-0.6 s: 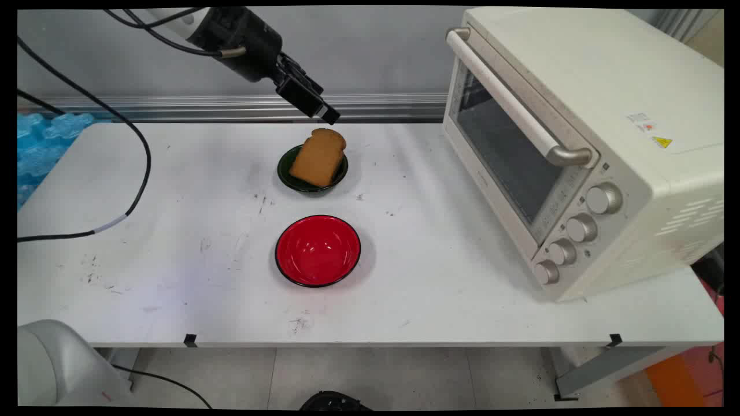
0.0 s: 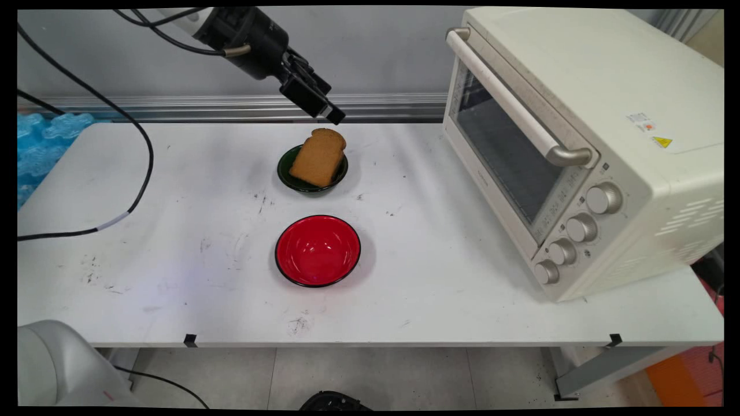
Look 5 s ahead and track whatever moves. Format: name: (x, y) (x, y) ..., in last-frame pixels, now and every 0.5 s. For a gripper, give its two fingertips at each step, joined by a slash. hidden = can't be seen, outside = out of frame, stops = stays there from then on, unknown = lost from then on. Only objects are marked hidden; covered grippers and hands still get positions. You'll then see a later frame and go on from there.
black robot gripper: (340, 120)/(334, 110) (344, 118)/(338, 104) (349, 114)/(343, 97) (365, 100)/(358, 85) (378, 86)/(375, 79) (386, 75)/(384, 71) (403, 66)/(399, 65) (424, 56)/(419, 56) (447, 46)/(440, 47) (468, 44)/(458, 47) (482, 48)/(471, 52)

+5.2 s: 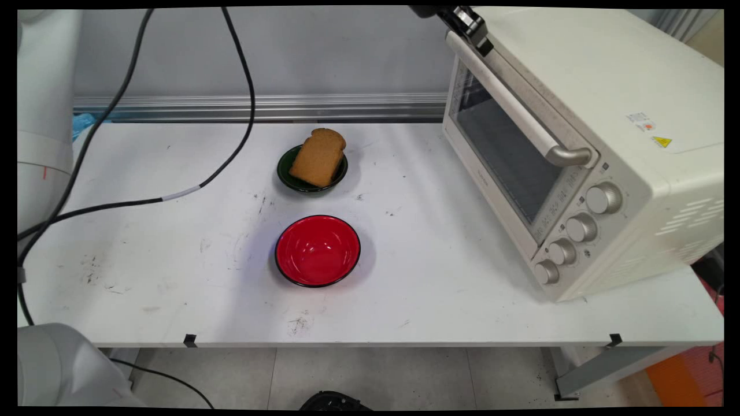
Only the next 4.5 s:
toaster oven glass door with handle: (509, 136) (509, 136) (509, 136) (507, 137) (501, 140) (493, 144) (479, 151) (464, 158) (451, 167) (441, 174)
black robot gripper: (487, 50)/(475, 54) (492, 58)/(481, 61) (498, 67)/(486, 68) (498, 76)/(487, 76) (487, 84)/(477, 84) (473, 94)/(464, 93) (447, 108)/(438, 105) (421, 121)/(412, 117) (399, 134)/(389, 130) (385, 143)/(375, 140)

